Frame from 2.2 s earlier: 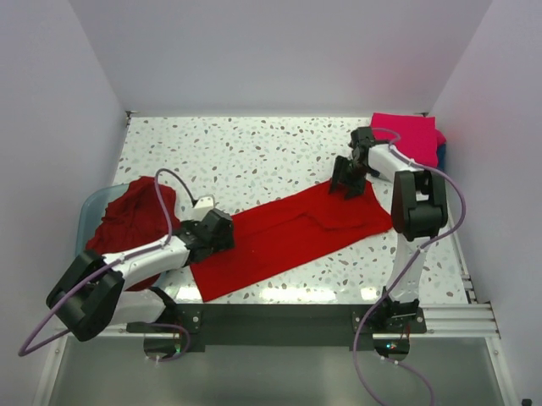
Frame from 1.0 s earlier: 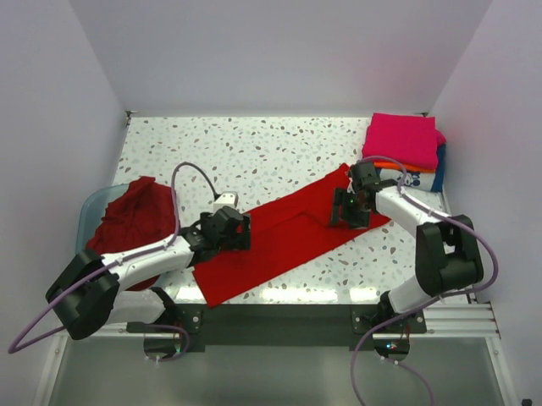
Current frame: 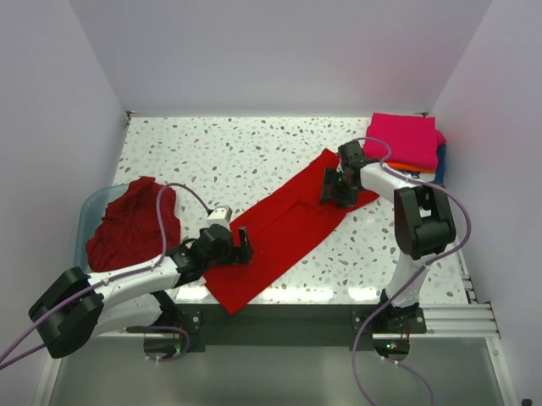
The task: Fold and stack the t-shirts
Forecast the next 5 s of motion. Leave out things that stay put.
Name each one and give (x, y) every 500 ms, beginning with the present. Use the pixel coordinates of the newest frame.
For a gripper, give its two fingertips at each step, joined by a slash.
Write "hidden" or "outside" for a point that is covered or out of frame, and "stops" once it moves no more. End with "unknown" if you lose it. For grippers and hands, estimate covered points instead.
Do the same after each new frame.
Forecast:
red t-shirt: (285, 229) (286, 227) (291, 221) (292, 220) (292, 220) (293, 219) (294, 217) (295, 213) (295, 216) stops
robot's left gripper: (227, 251)/(253, 251) (246, 264)/(270, 265) (268, 268)/(293, 271) (263, 262)/(290, 265) (251, 268)/(278, 271) (248, 272)/(274, 275) (258, 270)/(284, 273) (262, 268)/(288, 271) (254, 273)/(280, 279) (237, 276)/(264, 281) (231, 281)/(257, 284)
robot's right gripper: (321, 203)/(338, 207) (311, 180)/(326, 183) (305, 164)/(321, 167) (311, 162)/(329, 164) (297, 209)/(316, 208) (299, 216)/(318, 215) (297, 208)/(316, 207) (294, 202)/(312, 201) (304, 215)/(323, 214) (307, 234)/(327, 232) (308, 289)/(328, 286)

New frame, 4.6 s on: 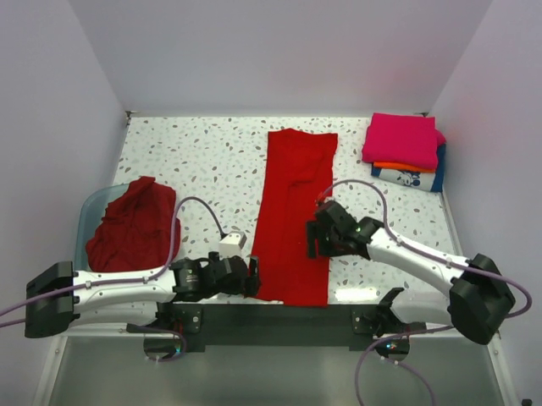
red t-shirt: (295, 218) (295, 218) (295, 218) (295, 218) (295, 218) (295, 218) (295, 218) (294, 219) (294, 219) (296, 212) (296, 202)
robot's left gripper: (233, 279)/(260, 283) (231, 281)/(257, 284) (230, 282)/(254, 285) (232, 282)/(256, 284) (233, 282)/(256, 284) (237, 283)/(252, 284) (240, 287)/(253, 288) (249, 296)/(249, 296) (247, 296)/(247, 296) (261, 279)/(261, 279) (263, 247)/(263, 247)
robot's right gripper: (308, 253)/(328, 251) (307, 292)/(327, 290) (312, 294)/(331, 293) (319, 299)/(331, 298) (319, 303)/(327, 303) (319, 305)/(320, 305) (320, 305)/(321, 305) (320, 305)/(321, 305) (324, 301)/(324, 301) (315, 282)/(315, 282) (312, 247)/(312, 247)

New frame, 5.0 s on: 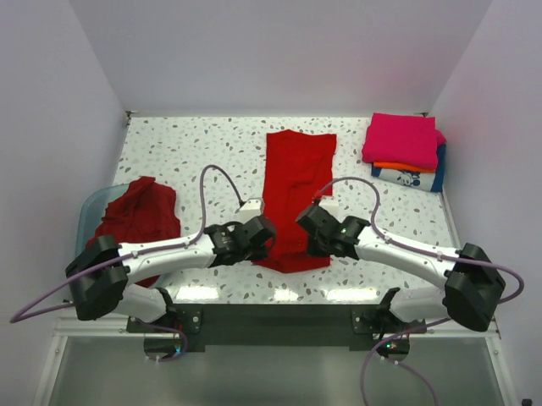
red t-shirt: (296, 202) (296, 194) (297, 190) (297, 187) (297, 185) (297, 185) (297, 185) (297, 185) (297, 185) (297, 185) (297, 191)
robot's left gripper: (263, 249)/(263, 249) (262, 221)/(262, 221) (265, 203)/(265, 203) (270, 189)/(270, 189) (255, 167)/(280, 164) (237, 196)/(262, 195) (242, 221)/(265, 221) (244, 226)/(266, 226) (250, 227)/(266, 226) (260, 229)/(263, 229) (261, 232)/(261, 232)
robot's right gripper: (312, 249)/(312, 249) (319, 225)/(319, 225) (321, 209)/(321, 209) (323, 199)/(323, 199) (321, 178)/(337, 181) (329, 201)/(347, 205) (325, 232)/(343, 237) (322, 231)/(336, 235) (320, 236)/(330, 239) (322, 237)/(328, 238) (324, 240)/(324, 240)

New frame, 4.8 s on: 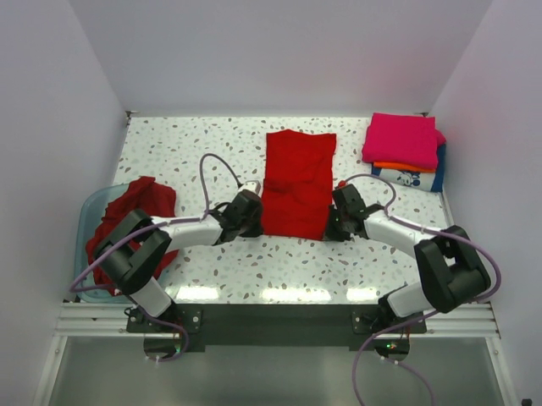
red t-shirt: (297, 185) (297, 202) (297, 219) (301, 234) (305, 242) (305, 239) (305, 237) (305, 236) (304, 233) stops
robot's left gripper: (262, 230)/(262, 230) (259, 237)/(259, 237) (260, 259)/(260, 259) (267, 280)/(267, 280) (275, 277)/(275, 277) (271, 252)/(271, 252) (269, 234)/(269, 234) (265, 223)/(265, 223) (252, 188)/(280, 188) (241, 221)/(267, 223) (246, 236)/(270, 237)
robot's right gripper: (323, 238)/(323, 238) (328, 245)/(328, 245) (336, 266)/(336, 266) (348, 271)/(348, 271) (355, 259)/(355, 259) (345, 234)/(345, 234) (342, 214)/(342, 214) (332, 204)/(332, 204) (322, 175)/(347, 178) (324, 205)/(351, 209) (327, 223)/(349, 231)

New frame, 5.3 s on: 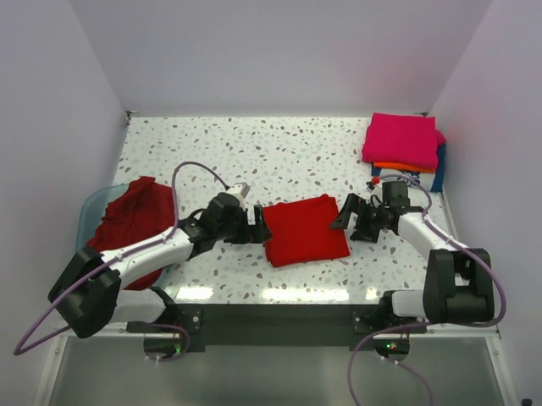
red t-shirt: (304, 232) (304, 232) (303, 232) (302, 232) (301, 229) (310, 206) (330, 163) (350, 119) (395, 119) (397, 126) (403, 131)
robot's left gripper: (247, 236)/(271, 236) (250, 242)/(271, 242) (264, 241)/(275, 241) (278, 240)/(279, 240) (275, 239)/(281, 239) (256, 230)/(280, 231) (242, 237)/(266, 239) (241, 241)/(264, 243) (237, 248)/(261, 249) (237, 249)/(261, 250) (235, 245)/(260, 246)
robot's right gripper: (330, 227)/(349, 236) (329, 226)/(346, 237) (322, 227)/(337, 236) (299, 231)/(315, 237) (313, 236)/(313, 236) (322, 192)/(323, 193) (336, 151)/(337, 151) (361, 105)/(362, 106) (403, 107)/(404, 107) (399, 109)/(400, 110) (407, 122)/(434, 131)

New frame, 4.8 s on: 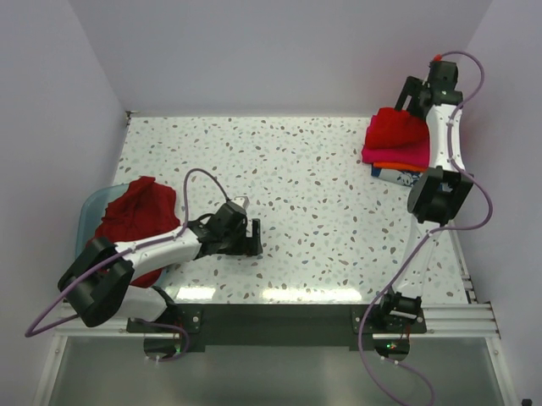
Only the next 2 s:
robot's left gripper: (236, 249)/(261, 250) (233, 237)/(260, 239) (224, 230)/(251, 231) (214, 230)/(242, 231) (208, 231)/(236, 230)
robot's right gripper: (400, 110)/(424, 118) (418, 129)/(448, 140) (360, 190)/(388, 197) (331, 227)/(358, 229) (335, 227)/(362, 229)

